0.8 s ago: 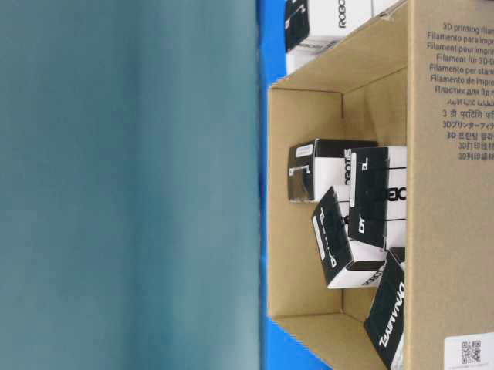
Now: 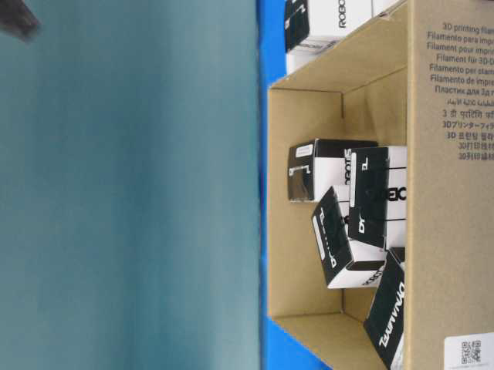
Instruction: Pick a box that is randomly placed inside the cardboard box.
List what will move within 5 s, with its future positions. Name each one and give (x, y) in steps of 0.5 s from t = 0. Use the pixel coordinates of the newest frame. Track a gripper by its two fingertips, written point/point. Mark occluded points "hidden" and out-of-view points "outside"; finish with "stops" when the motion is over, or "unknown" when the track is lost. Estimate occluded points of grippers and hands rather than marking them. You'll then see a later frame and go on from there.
black and white Dynamixel box: (401, 311) (401, 311) (401, 311) (401, 311) (401, 311) (401, 311) (401, 311) (402, 314) (282, 292) (138, 265) (39, 150)
black robot gripper: (37, 27)/(32, 37) (116, 140)/(113, 152) (195, 253)/(193, 267) (277, 276)/(256, 318) (361, 276)/(316, 354) (401, 257)/(347, 334) (417, 259)/(367, 335) (438, 274)/(388, 351) (307, 261)/(266, 322) (144, 240)/(114, 283) (32, 123)/(8, 163)

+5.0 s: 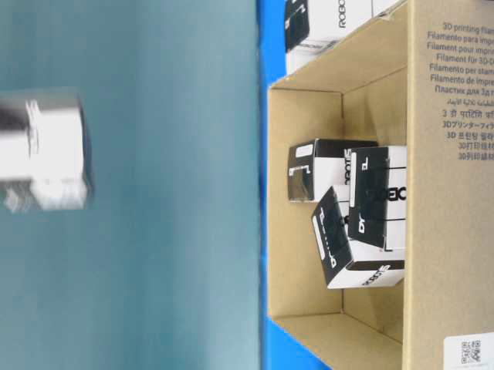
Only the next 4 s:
black and white Dynamixel box: (37, 151) (159, 76) (280, 2) (315, 3) (346, 4) (355, 2) stops
black robot gripper: (32, 123)/(8, 163) outside outside outside outside (286, 11)/(281, 0) (173, 21)/(178, 12) outside outside

